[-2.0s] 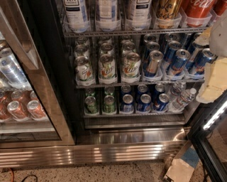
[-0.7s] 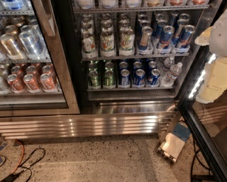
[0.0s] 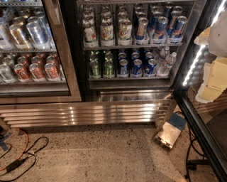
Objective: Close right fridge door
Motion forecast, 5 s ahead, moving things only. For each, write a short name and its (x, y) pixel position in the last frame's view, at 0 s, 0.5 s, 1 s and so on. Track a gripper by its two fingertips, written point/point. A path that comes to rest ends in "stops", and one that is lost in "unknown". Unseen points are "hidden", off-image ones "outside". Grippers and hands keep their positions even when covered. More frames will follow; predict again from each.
steel-framed glass fridge door: (206, 92) (204, 85) (202, 79) (193, 70) (172, 55) (162, 54) (152, 52) (145, 50) (145, 50) (145, 50) (136, 50)
gripper: (195, 42)/(196, 100) (195, 42)/(197, 100) (195, 42)/(197, 100) (195, 42)/(197, 100) (195, 42)/(197, 100) (197, 42)/(198, 98) (200, 42)/(198, 97) (203, 42)/(199, 95) (207, 42)/(201, 94) (211, 43)/(203, 93) (206, 42)/(197, 92)

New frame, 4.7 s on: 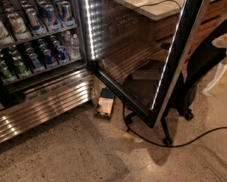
steel-framed glass fridge door: (145, 50) (131, 50) (117, 49) (107, 49) (107, 49) (107, 49) (107, 49) (107, 49) (107, 49) (106, 49) (116, 53)
gripper: (212, 43)/(203, 92) (203, 42)/(195, 92) (193, 41)/(186, 92) (187, 41)/(181, 92) (183, 36)/(175, 85) (175, 30)/(166, 77) (166, 28)/(158, 74) (158, 29)/(151, 74) (153, 31)/(148, 75) (149, 32)/(144, 75) (150, 35)/(144, 77)

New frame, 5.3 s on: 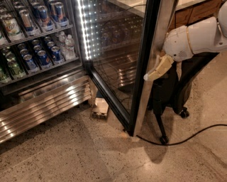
steel-framed glass fridge door: (126, 55) (126, 56) (125, 56) (122, 57) (120, 57) (122, 59) (128, 62) (126, 61) (125, 60) (124, 60) (121, 60)
gripper: (153, 37)/(145, 77) (152, 38)/(145, 79) (151, 37)/(144, 78) (146, 34)/(138, 74) (144, 33)/(135, 72) (141, 38)/(135, 68) (133, 56)/(133, 58) (133, 56)/(132, 58) (133, 55)/(132, 58) (132, 53)/(131, 56) (128, 47)/(128, 50)

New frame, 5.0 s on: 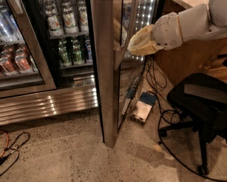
steel-framed glass fridge door: (121, 60) (116, 59) (112, 58) (109, 57) (107, 57) (105, 57) (104, 56) (103, 56) (101, 56) (98, 57) (96, 57)
gripper: (128, 47)/(128, 50) (125, 42)/(125, 45) (121, 37)/(121, 39) (119, 33)/(119, 35) (117, 31)/(117, 34) (115, 30)/(115, 32) (115, 29)/(115, 32) stops

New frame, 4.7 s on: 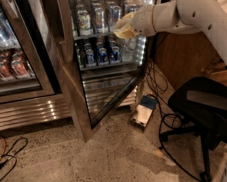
steel-framed glass fridge door: (97, 57) (96, 57) (95, 57) (95, 57) (94, 57) (92, 57) (90, 57) (88, 57) (88, 57) (87, 57) (83, 57)

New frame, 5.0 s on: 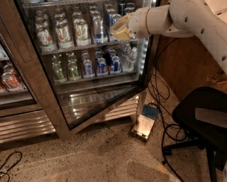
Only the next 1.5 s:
steel-framed glass fridge door: (83, 57) (101, 55) (107, 54) (107, 54)

